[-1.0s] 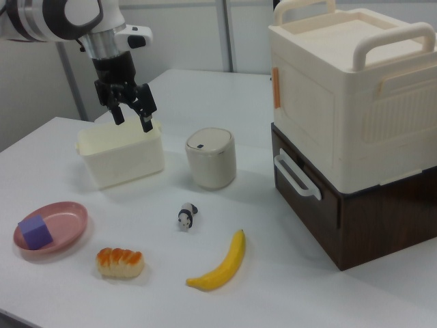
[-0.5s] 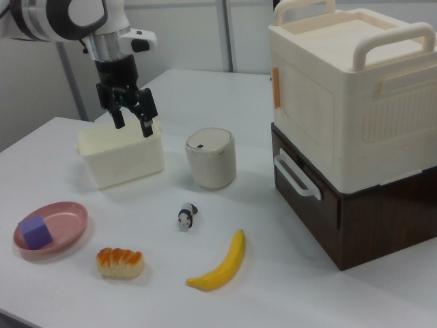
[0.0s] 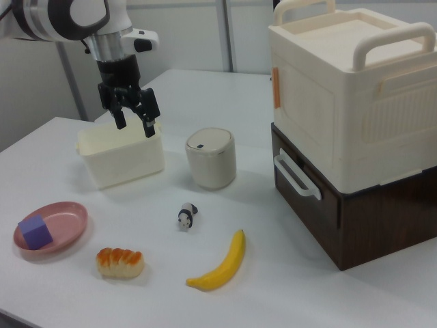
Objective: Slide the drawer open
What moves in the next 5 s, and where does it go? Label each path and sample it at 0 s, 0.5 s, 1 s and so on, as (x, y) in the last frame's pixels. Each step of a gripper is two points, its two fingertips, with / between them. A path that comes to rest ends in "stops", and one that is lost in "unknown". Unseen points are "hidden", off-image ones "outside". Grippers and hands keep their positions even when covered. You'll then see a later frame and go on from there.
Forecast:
wooden drawer with white handle: (332, 174) (332, 174) (332, 174) (332, 174) (332, 174) (332, 174) (332, 174) (332, 174) (331, 174) (320, 178) (308, 182)
gripper: (152, 137)/(126, 130) (156, 135)/(122, 134) (170, 137)/(131, 143) (213, 138)/(178, 151) (251, 158)/(222, 178) (276, 166)/(249, 187) (293, 175)/(271, 194) (291, 176)/(284, 183) (293, 179)/(289, 183) (293, 179)/(289, 183) (280, 183)/(276, 187)

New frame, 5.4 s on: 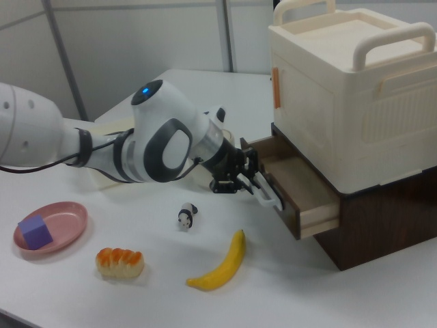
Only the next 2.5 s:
wooden drawer with white handle: (298, 184) (295, 186) (291, 187) stops
gripper: (260, 188)/(256, 192) (248, 188)/(243, 193) (246, 173)/(222, 196) (210, 160)/(179, 176) (172, 144)/(141, 145) (152, 137)/(125, 130)

